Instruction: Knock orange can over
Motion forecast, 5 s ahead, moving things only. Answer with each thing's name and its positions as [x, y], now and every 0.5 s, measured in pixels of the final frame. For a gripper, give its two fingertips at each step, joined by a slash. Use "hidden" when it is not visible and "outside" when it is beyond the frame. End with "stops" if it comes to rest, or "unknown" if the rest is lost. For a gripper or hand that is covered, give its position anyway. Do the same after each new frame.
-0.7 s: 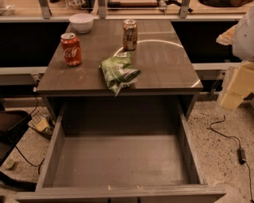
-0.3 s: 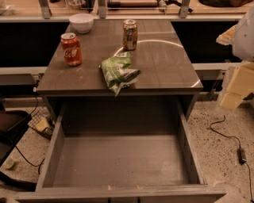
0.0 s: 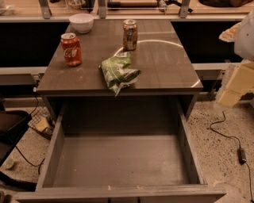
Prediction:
robot gripper: [218, 107]/[220, 37] [209, 82]/[228, 22] [200, 59]/[229, 9] [194, 44]/[227, 0] [185, 48]/[221, 5] [170, 50]/[208, 12] [153, 50]/[190, 17] [145, 45]/[180, 15] [138, 39]/[170, 14] [130, 37]/[161, 14] [122, 40]/[152, 18]

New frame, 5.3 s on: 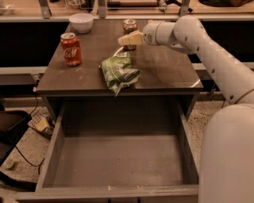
orange can: [130, 35] [130, 35] [130, 35] [128, 35] [128, 34] [128, 32] [134, 26] [140, 23] [141, 22] [137, 33] [135, 42]
robot gripper: [120, 41]/[149, 21] [118, 36]/[137, 23] [120, 32]/[126, 27] [120, 31]/[124, 27] [119, 30]/[123, 26] [118, 29]/[123, 24] [125, 24]/[129, 19] [129, 24]/[134, 20] [131, 26]/[135, 21] [127, 37]/[132, 32] [127, 47]/[130, 40]

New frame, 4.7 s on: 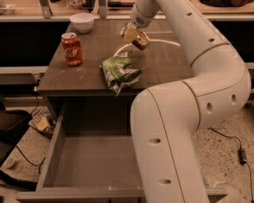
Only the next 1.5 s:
orange can: [136, 36] [135, 45] [135, 48] [135, 48]
robot gripper: [127, 41]/[131, 35] [127, 50]/[130, 43] [127, 53]/[130, 45] [127, 53]/[130, 46]

